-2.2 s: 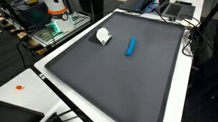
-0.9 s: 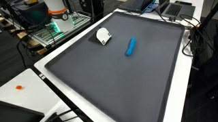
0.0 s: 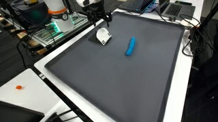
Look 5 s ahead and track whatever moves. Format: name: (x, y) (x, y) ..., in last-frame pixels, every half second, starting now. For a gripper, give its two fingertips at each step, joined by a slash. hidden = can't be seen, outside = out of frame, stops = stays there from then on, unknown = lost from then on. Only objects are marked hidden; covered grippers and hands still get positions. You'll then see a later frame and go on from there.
white dough scraper: (104, 36) (104, 36) (104, 36) (105, 34) (106, 32) (107, 29) (116, 21) (126, 19) (133, 23) (133, 25) (134, 26)
gripper: (96, 26)/(108, 26) (97, 30)/(109, 31) (100, 33)/(109, 33) (104, 35)/(106, 35) (105, 35)/(105, 35) (108, 29)/(109, 29) (115, 19)/(115, 19) (125, 19)/(126, 19) (132, 24)/(132, 23) (133, 26)/(134, 26) (133, 27)/(133, 27)

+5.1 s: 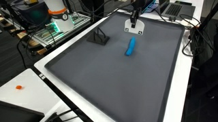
white dough scraper: (134, 27) (135, 31) (137, 34) (138, 36) (137, 37) (136, 37) (135, 37) (135, 34) (136, 34) (137, 35) (135, 37)
gripper: (133, 28)/(133, 27) (134, 32)/(134, 32) (137, 35)/(137, 35) (137, 37)/(137, 37) (136, 38)/(136, 38) (135, 38)/(135, 37) (134, 37)/(134, 37) (134, 35)/(134, 34) (136, 33)/(136, 33) (135, 36)/(135, 35) (134, 38)/(134, 38)

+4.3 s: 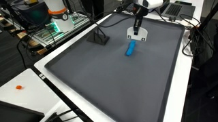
white dough scraper: (137, 34) (136, 36) (135, 38) (134, 39) (134, 40) (134, 39) (133, 38) (132, 37) (133, 34) (135, 31) (136, 32)
gripper: (136, 35)/(136, 34) (134, 37)/(134, 37) (133, 39)/(134, 38) (133, 40)/(133, 40) (133, 40)/(133, 40) (133, 40)/(133, 39) (132, 39)/(132, 38) (130, 37)/(131, 37) (131, 35)/(131, 34) (134, 31)/(134, 31) (135, 31)/(135, 31)

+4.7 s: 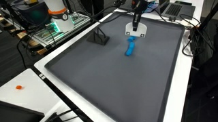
white dough scraper: (136, 30) (136, 33) (136, 37) (135, 40) (135, 42) (135, 43) (134, 44) (134, 44) (134, 42) (134, 40) (136, 36)
gripper: (135, 31)/(135, 31) (135, 33)/(135, 33) (134, 37)/(134, 37) (134, 41)/(134, 41) (134, 43)/(134, 43) (133, 44)/(134, 43) (133, 44)/(133, 44) (133, 44)/(133, 43) (132, 43)/(133, 42) (132, 41)/(132, 40) (135, 37)/(135, 37)

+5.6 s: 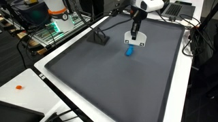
white dough scraper: (135, 39) (133, 42) (133, 44) (132, 46) (132, 46) (131, 47) (131, 47) (130, 45) (128, 43) (125, 39) (122, 34)
gripper: (134, 39)/(134, 39) (132, 43)/(132, 42) (131, 45)/(131, 45) (131, 46)/(131, 46) (130, 48)/(130, 47) (129, 48)/(130, 47) (129, 47)/(129, 46) (129, 45)/(129, 45) (126, 43)/(126, 43) (124, 40)/(125, 40) (124, 34)/(125, 33)

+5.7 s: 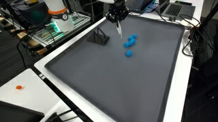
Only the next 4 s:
white dough scraper: (119, 28) (112, 31) (107, 33) (105, 35) stops
gripper: (118, 27)/(118, 27) (111, 29)/(112, 29) (107, 32)/(108, 32) (105, 33)/(106, 33) (105, 35)/(105, 35) (105, 35)/(106, 35) (105, 35)/(106, 35) (106, 34)/(106, 34) (105, 33)/(105, 33)

